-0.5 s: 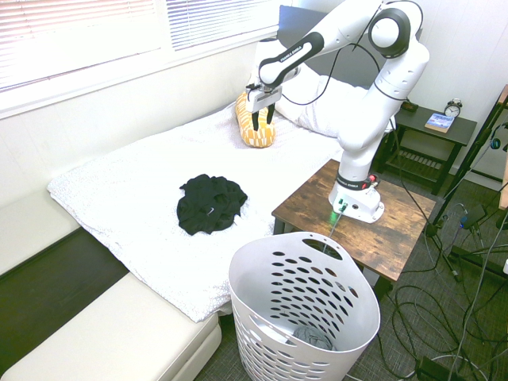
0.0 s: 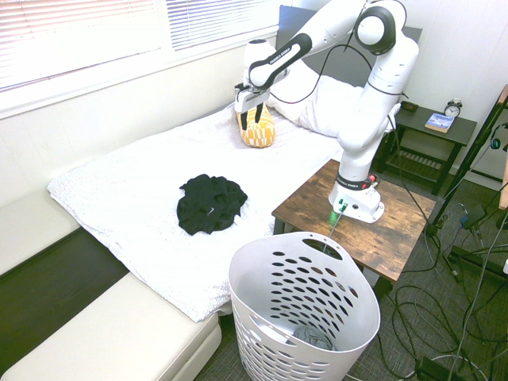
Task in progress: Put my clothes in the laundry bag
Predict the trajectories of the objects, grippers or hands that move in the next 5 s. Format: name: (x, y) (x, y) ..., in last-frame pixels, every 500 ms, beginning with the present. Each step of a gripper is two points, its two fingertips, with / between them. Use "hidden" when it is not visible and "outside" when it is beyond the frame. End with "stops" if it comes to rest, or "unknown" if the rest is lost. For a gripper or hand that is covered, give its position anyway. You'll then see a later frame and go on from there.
black garment: (211, 204) (211, 204) (211, 204) (211, 204) (211, 205) (211, 205) (211, 204) (204, 197) (185, 179) (205, 180) (230, 193)
robot gripper: (245, 129)/(257, 122) (230, 156)/(242, 147) (216, 182)/(226, 172) (206, 200)/(215, 190) (207, 202)/(214, 193) (208, 201)/(211, 197) (207, 194)/(209, 192) (195, 171)/(198, 169) (175, 133)/(179, 130) (193, 112)/(196, 110) (225, 120)/(229, 119)

